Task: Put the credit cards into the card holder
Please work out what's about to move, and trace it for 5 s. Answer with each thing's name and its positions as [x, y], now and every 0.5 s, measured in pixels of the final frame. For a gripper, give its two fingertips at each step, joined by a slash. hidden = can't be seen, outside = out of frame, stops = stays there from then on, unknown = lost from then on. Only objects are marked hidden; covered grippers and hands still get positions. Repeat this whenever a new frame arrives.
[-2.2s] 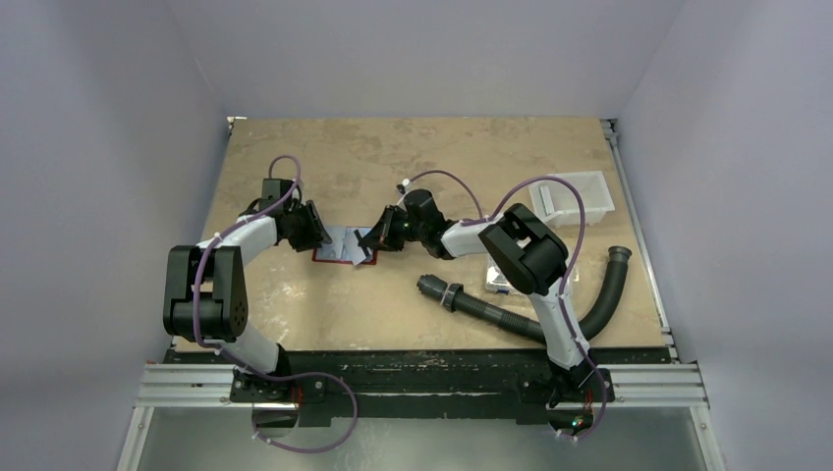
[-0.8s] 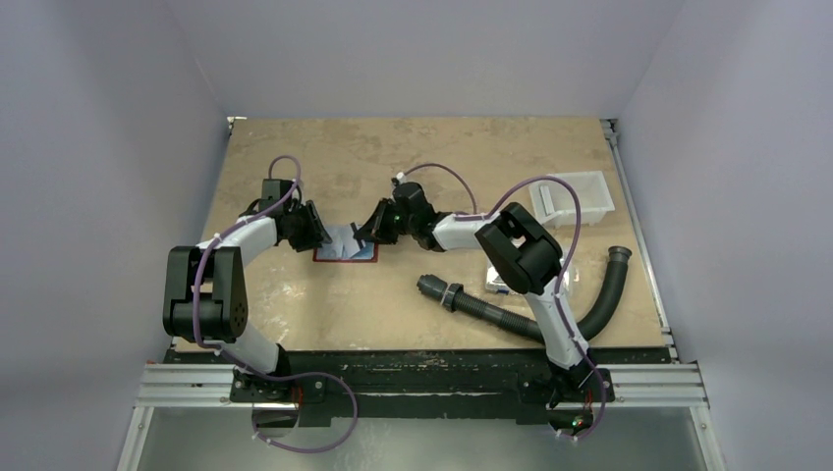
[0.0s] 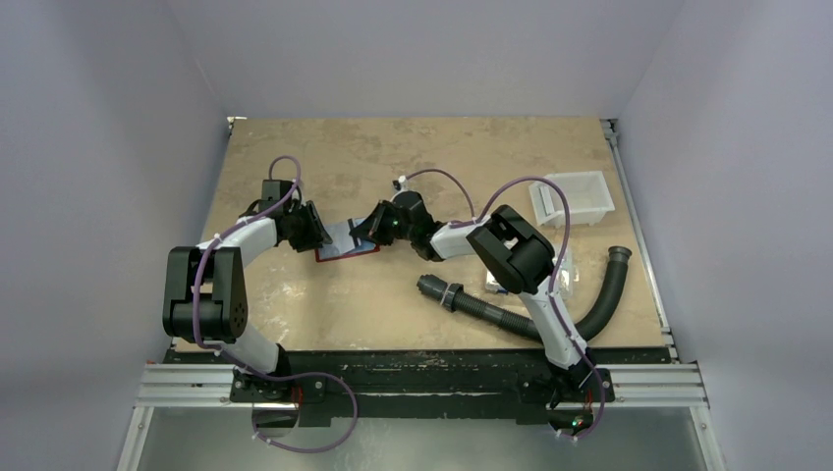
robot's left gripper: [323, 244]/[330, 241] [323, 244]/[330, 241] [316, 229]/[324, 226] [315, 239]/[322, 236] [319, 248]/[321, 247] [319, 248]/[319, 248] [319, 248]/[319, 248] [317, 247]/[317, 247] [319, 247]/[319, 247] [315, 248]/[315, 248] [295, 210]/[315, 204]
robot's right gripper: [352, 232]/[353, 232] [346, 234]/[347, 234] [341, 238]/[346, 240] [337, 239]/[358, 240] [341, 244]/[352, 243] [335, 249]/[355, 245] [344, 254]/[358, 251] [331, 258]/[345, 253] [335, 252]/[356, 245] [332, 241]/[350, 235] [480, 151]/[509, 153]

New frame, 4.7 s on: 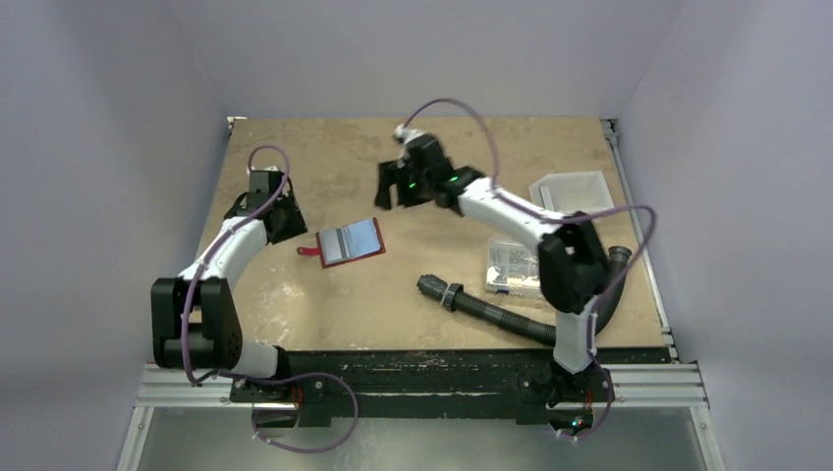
white card with black stripe: [547, 199] [547, 199] [547, 199] [547, 199] [545, 199] [544, 198] [546, 198] [556, 192] [570, 191] [432, 203] [406, 201]
robot's left gripper: [292, 234]/[304, 230] [337, 212]/[358, 211] [339, 218]/[360, 217] [338, 217]/[359, 216] [338, 217]/[359, 216] [339, 217]/[359, 216] [340, 218]/[360, 217] [340, 218]/[360, 217] [340, 218]/[361, 217] [383, 218]/[393, 214] [389, 213]/[388, 207]
robot's right gripper: [378, 200]/[402, 196] [534, 167]/[566, 175] [533, 187]/[562, 195] [529, 192]/[550, 198] [535, 190]/[548, 193] [540, 191]/[544, 192] [544, 191]/[546, 192] [556, 183]/[557, 184] [576, 183]/[576, 183] [431, 188]/[432, 188] [410, 194]/[410, 194]

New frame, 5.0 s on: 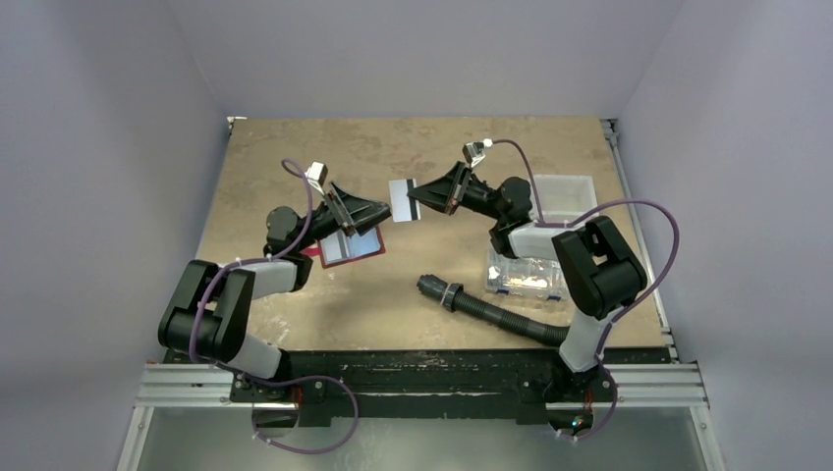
white card with black stripe: [405, 200] [365, 221] [332, 240] [336, 249] [341, 251] [341, 247] [341, 244] [343, 241] [344, 239] [349, 237] [356, 236]
robot's left gripper: [390, 213]/[388, 207] [390, 206]/[390, 206] [332, 238]/[332, 238] [338, 250]/[338, 250] [341, 248]/[341, 248] [340, 241]/[340, 241] [343, 238]/[343, 238] [344, 237]/[344, 237] [347, 235]/[347, 235] [350, 233]/[350, 233] [355, 231]/[355, 231]
robot's right gripper: [409, 194]/[409, 194] [399, 203]/[399, 204] [373, 217]/[374, 217] [371, 243]/[371, 243] [374, 238]/[374, 238] stops

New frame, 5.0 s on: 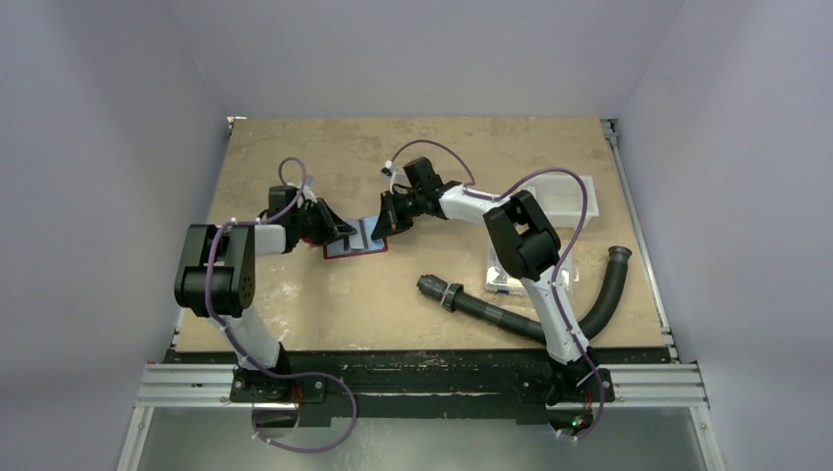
red card holder: [355, 238] [355, 238] [355, 238] [360, 236] [361, 235] [364, 234] [370, 234] stops
white card with black stripe: [340, 241] [340, 241] [340, 241] [345, 239] [347, 239] [350, 238] [356, 239] stops
white card with black stripe: [357, 235] [357, 235] [363, 234] [369, 232] [371, 231] [375, 230] [381, 228] [386, 226] stops
robot's left gripper: [355, 232]/[355, 231] [344, 234]/[358, 228] [364, 231]/[375, 225] [353, 229]/[367, 224] [357, 234]/[373, 229] [368, 229]/[384, 224] [373, 230]/[387, 224] [374, 230]/[389, 223] [372, 234]/[386, 226] [376, 230]/[377, 229] [378, 232]/[378, 232]
robot's right gripper: [374, 236]/[374, 236] [373, 236]/[373, 236] [373, 236]/[373, 236] [380, 232]/[383, 232] [380, 231]/[383, 231] [383, 228]/[387, 228] [389, 225]/[396, 225] stops

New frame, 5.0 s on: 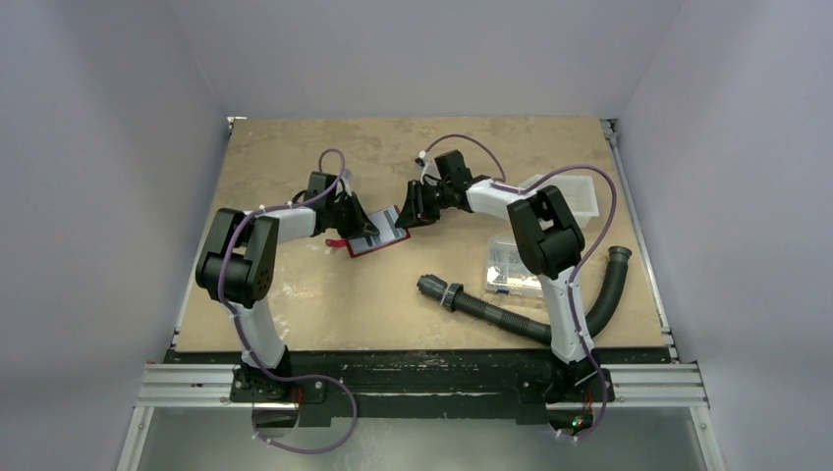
white card with black stripe: [389, 224] [389, 224] [387, 224] [386, 224] [385, 225] [385, 225] [384, 224] [380, 224] [375, 224] [370, 223] [364, 224]
robot's left gripper: [377, 232]/[377, 232] [377, 232]/[377, 232] [377, 232]/[377, 232] [377, 232]/[377, 232] [377, 232]/[377, 232] [377, 232]/[377, 232] [378, 232]/[378, 232] [374, 230]/[374, 230] [374, 230]/[374, 230] [371, 234]/[371, 234] [353, 235]/[358, 232]
robot's right gripper: [395, 225]/[401, 226] [393, 226]/[399, 227] [395, 228]/[405, 227] [395, 233]/[402, 233] [396, 233]/[404, 233] [396, 234]/[403, 234] [392, 233]/[399, 233] [386, 236]/[392, 239] [374, 227]/[378, 230] stops

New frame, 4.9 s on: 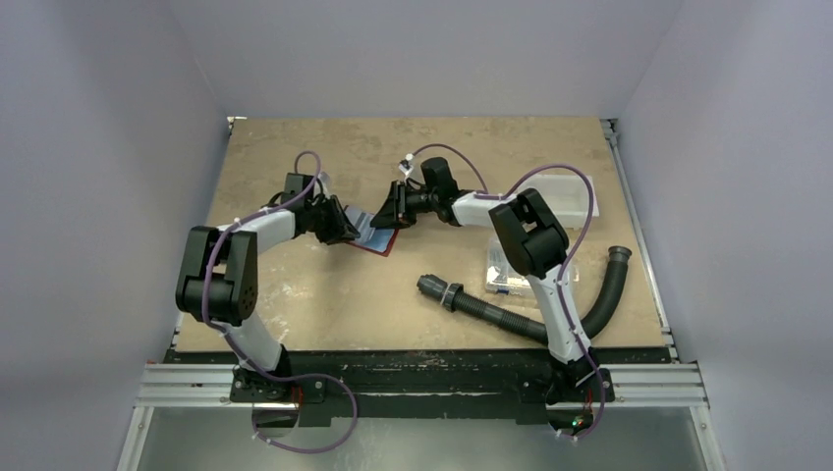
white card with black stripe: hidden hidden hidden [532, 200] [532, 200] [532, 200] [530, 200] [526, 199] [523, 198] [527, 194] [539, 182]
white plastic bin: [558, 202] [558, 202] [558, 202] [558, 202] [558, 202] [558, 202] [555, 203] [551, 205] [548, 206] [541, 203] [540, 203]
robot's left gripper: [355, 237]/[359, 235] [345, 228]/[355, 222] [327, 227]/[336, 221] [341, 214]/[352, 209] [351, 220]/[361, 215] [340, 237]/[352, 231] [340, 233]/[352, 228] [341, 233]/[354, 228] [342, 232]/[354, 227] [342, 232]/[355, 227] [337, 228]/[350, 223]
robot's right gripper: [371, 224]/[375, 226] [363, 224]/[369, 226] [351, 217]/[358, 220] [372, 209]/[382, 211] [506, 174]/[530, 181] [521, 193]/[547, 202] [513, 199]/[533, 207] [516, 199]/[529, 204] [520, 199]/[526, 201] [528, 196]/[529, 197] [541, 189]/[541, 189]

